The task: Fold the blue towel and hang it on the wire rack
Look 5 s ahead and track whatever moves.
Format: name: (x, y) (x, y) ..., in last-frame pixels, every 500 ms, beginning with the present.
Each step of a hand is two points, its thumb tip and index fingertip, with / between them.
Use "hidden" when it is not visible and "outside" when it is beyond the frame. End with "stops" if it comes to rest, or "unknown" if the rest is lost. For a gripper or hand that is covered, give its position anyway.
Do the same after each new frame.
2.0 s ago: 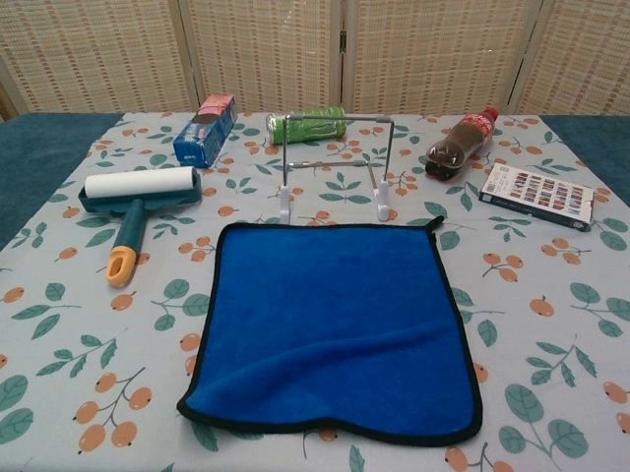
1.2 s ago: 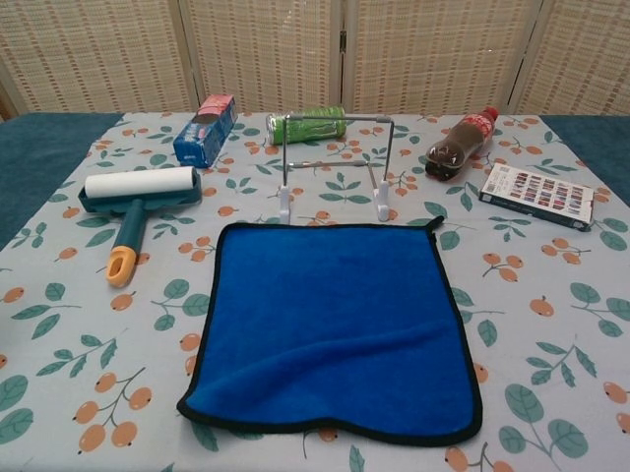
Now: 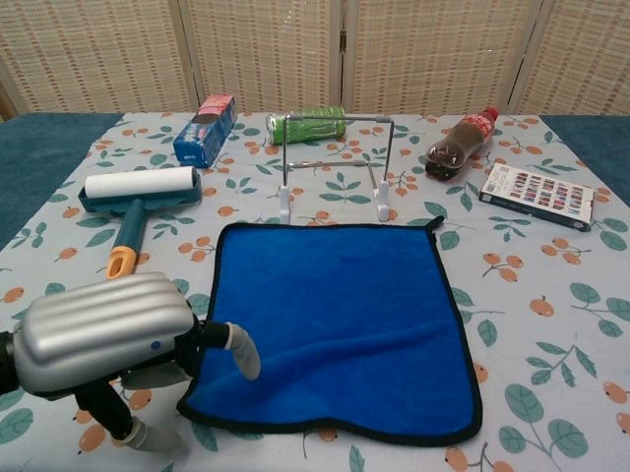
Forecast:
blue towel with dark gray back: (331, 326) (331, 326) (334, 326) (334, 326) (334, 326) (334, 326) (333, 326) (331, 325) (331, 325) (331, 318) (335, 294)
left robot hand: (178, 442)/(252, 377) (200, 433)/(249, 383) (222, 395)/(237, 385) (222, 396)/(238, 385) (222, 396)/(238, 385) (221, 397)/(237, 384) (218, 398)/(233, 384) (216, 398)/(231, 384) (215, 397)/(230, 383) (211, 377)/(226, 367) (207, 341)/(218, 334)
right robot hand: outside outside outside (558, 386)/(511, 353) (518, 414)/(486, 375) (490, 433)/(463, 394) (471, 427)/(450, 396) (451, 414)/(444, 396) (442, 413)/(437, 399) (446, 389)/(441, 379) (489, 333)/(491, 322)

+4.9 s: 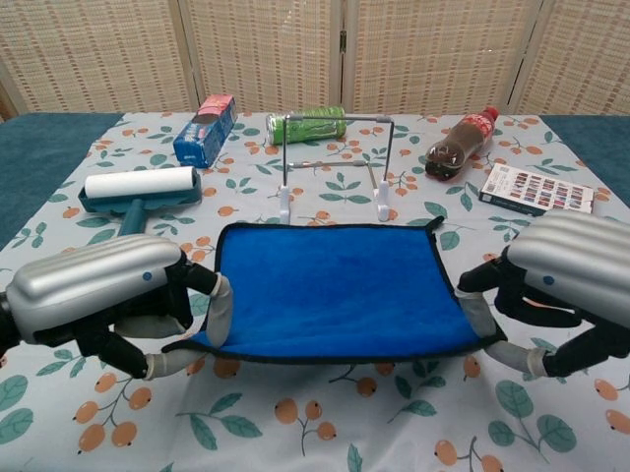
blue towel with dark gray back: (334, 297) (341, 281) (345, 280) (341, 267) (335, 256) stops
left robot hand: (204, 352)/(216, 344) (220, 299)/(229, 293) (262, 254)/(270, 249) (264, 225)/(271, 220) (259, 209)/(263, 203) (248, 210)/(257, 197) (224, 208)/(250, 159) (136, 177)/(159, 114) outside outside outside
right robot hand: (487, 347)/(488, 335) (498, 278)/(500, 267) (468, 249)/(471, 240) (457, 225)/(460, 217) (443, 209)/(446, 201) (432, 213)/(425, 192) (445, 221)/(404, 151) (479, 198)/(450, 152) (528, 224)/(494, 183) (479, 254)/(442, 219) (458, 261)/(422, 230)

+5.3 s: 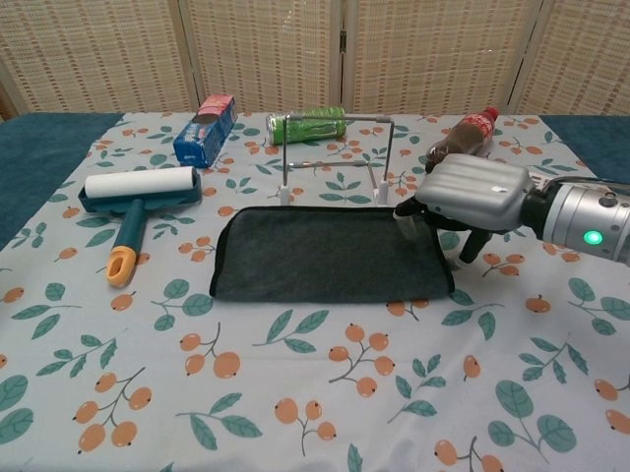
blue towel with dark gray back: (332, 255) (332, 255) (329, 255) (327, 245) (388, 185) (408, 122) (367, 104) (339, 105) (338, 112) (338, 116) (336, 133)
right robot hand: (446, 265)/(411, 237) (436, 261)/(406, 240) (425, 256)/(406, 241) (426, 217)/(407, 200) (463, 108)/(440, 82) (454, 37)/(429, 11) (401, 18)/(375, 0) (376, 18)/(348, 0) (367, 30)/(347, 7) (355, 36)/(341, 12) (345, 41)/(327, 8)

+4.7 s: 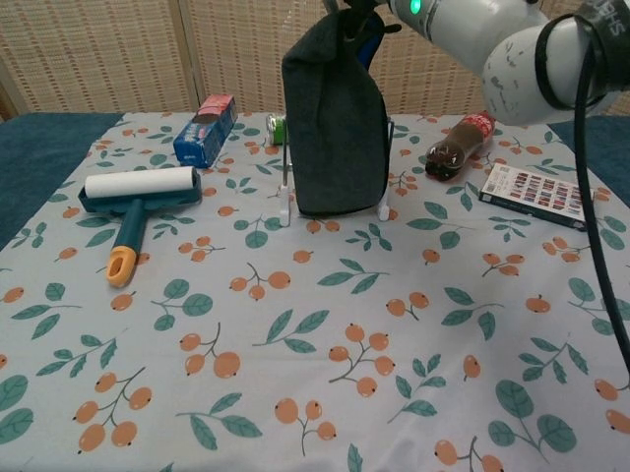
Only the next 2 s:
blue towel with dark gray back: (336, 116) (336, 144) (337, 160) stops
right robot hand: (348, 36)/(334, 13) (343, 44)/(323, 5) (351, 38)/(333, 0) (435, 3)/(418, 0) outside

